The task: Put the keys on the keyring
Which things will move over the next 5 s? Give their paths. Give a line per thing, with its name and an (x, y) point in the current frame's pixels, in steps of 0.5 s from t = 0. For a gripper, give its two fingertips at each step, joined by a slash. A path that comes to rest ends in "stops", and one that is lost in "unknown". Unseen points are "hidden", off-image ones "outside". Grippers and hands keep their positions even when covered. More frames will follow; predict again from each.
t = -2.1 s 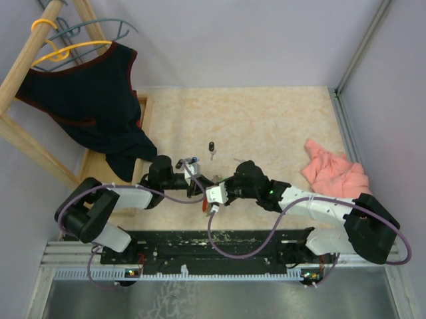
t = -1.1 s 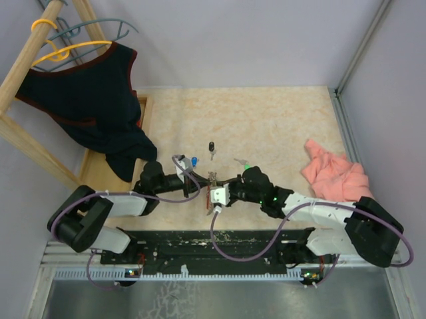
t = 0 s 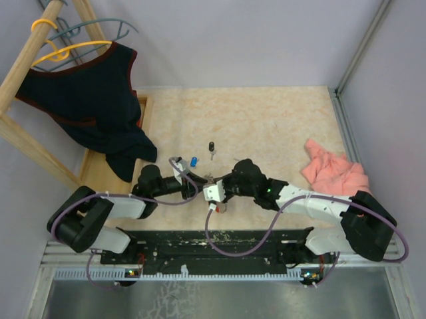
robot's left gripper: (208, 181)/(209, 185) (211, 182)/(212, 186) (211, 184)/(212, 187) (212, 184)/(212, 184) (211, 180)/(211, 180) (210, 180)/(210, 180) (211, 179)/(211, 179) (203, 169)/(206, 174) (179, 163)/(193, 170) (162, 167)/(180, 170) (154, 173)/(173, 174)
robot's right gripper: (213, 180)/(213, 180) (214, 183)/(214, 183) (213, 182)/(213, 181) (213, 182)/(213, 181) (216, 180)/(216, 180) (216, 181)/(216, 180) (214, 183)/(214, 182) (218, 184)/(218, 183) (228, 182)/(228, 181) (239, 182)/(249, 177) (262, 171)/(285, 170)

